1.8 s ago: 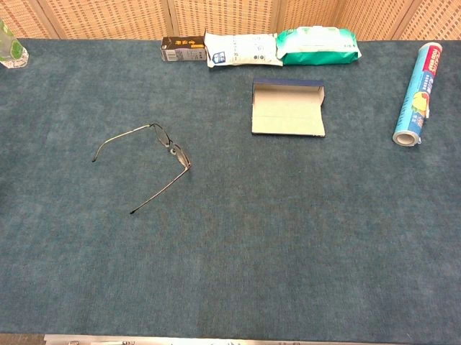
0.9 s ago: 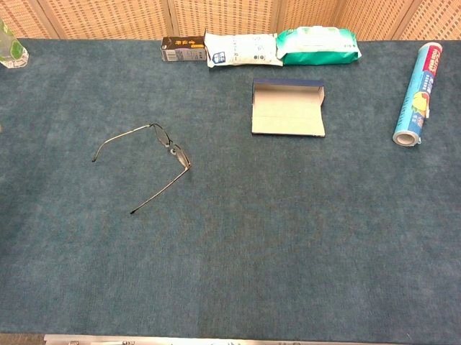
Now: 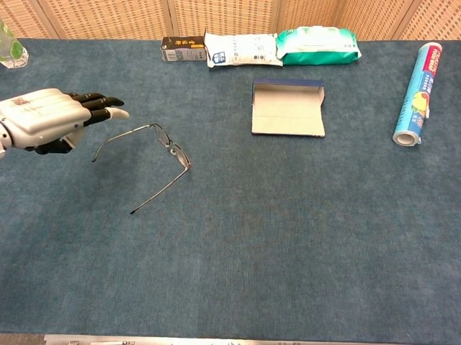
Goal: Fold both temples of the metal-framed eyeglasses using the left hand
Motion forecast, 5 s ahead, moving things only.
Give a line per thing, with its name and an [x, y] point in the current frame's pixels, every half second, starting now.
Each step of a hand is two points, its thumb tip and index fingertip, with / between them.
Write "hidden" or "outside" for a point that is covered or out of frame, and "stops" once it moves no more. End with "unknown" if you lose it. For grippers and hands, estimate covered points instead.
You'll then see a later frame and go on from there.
metal-framed eyeglasses: [149, 162] [149, 162] [149, 162] [149, 162] [141, 167] [127, 175] [112, 183] [98, 190] [90, 194] stops
left robot hand: [79, 129]/[128, 116] [117, 132]/[159, 122] [133, 137]/[171, 129] [138, 140]/[173, 132] [137, 144]/[164, 141] [129, 147]/[148, 150] [118, 147]/[128, 155] [107, 147]/[108, 158] [100, 146]/[97, 158] [84, 131]/[89, 144] [51, 126]/[72, 138]

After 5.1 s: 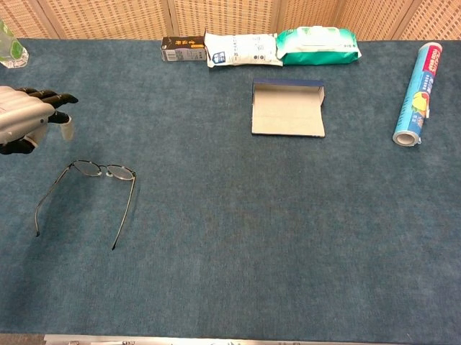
metal-framed eyeglasses: [89, 195] [89, 195] [89, 195] [89, 195] [89, 195] [89, 195] [89, 195] [89, 195] [89, 194] [87, 188] [96, 162]
left robot hand: [44, 126]/[68, 138] [34, 134]/[71, 121] [36, 144]/[65, 145] [42, 154]/[63, 170] [46, 158]/[68, 175] [57, 160]/[80, 176] [65, 158]/[87, 174] [64, 157]/[86, 173] [68, 157]/[87, 173] [73, 157]/[92, 173] [86, 152]/[103, 169]

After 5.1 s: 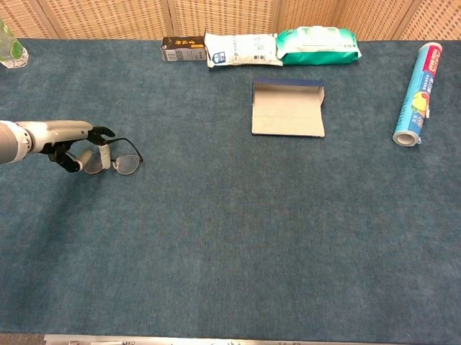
metal-framed eyeglasses: [99, 156] [99, 156] [99, 156] [99, 156] [99, 156] [99, 156] [103, 157] [108, 160] [110, 163] [108, 165] [107, 166]
left robot hand: [89, 151]/[106, 167] [92, 132]/[114, 148] [41, 89]/[75, 50] outside outside [28, 123]/[29, 55] [55, 128]/[59, 63] [81, 138]/[88, 76] [99, 147]/[109, 89] [107, 152]/[118, 97] [102, 139]/[113, 75]

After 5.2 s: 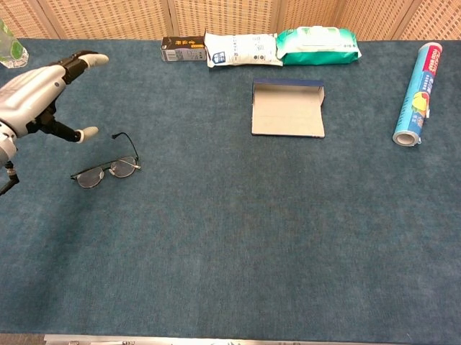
metal-framed eyeglasses: [107, 166] [107, 166] [107, 166] [107, 166] [106, 166] [103, 167] [97, 169] stops
left robot hand: [97, 129]/[107, 59] [107, 121]/[126, 52] [139, 129]/[160, 65] [126, 127]/[144, 65] [110, 132]/[125, 72] [95, 139]/[108, 80] [82, 147]/[96, 90] [79, 158]/[93, 103] [80, 166]/[94, 114] [83, 173]/[97, 123] [89, 168]/[103, 115]

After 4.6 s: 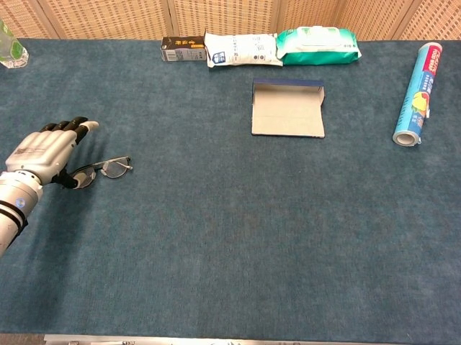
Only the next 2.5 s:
left robot hand: [84, 174]/[98, 124] [90, 166]/[104, 112] [73, 164]/[85, 113] [74, 169]/[86, 118] [42, 153]/[57, 96] outside

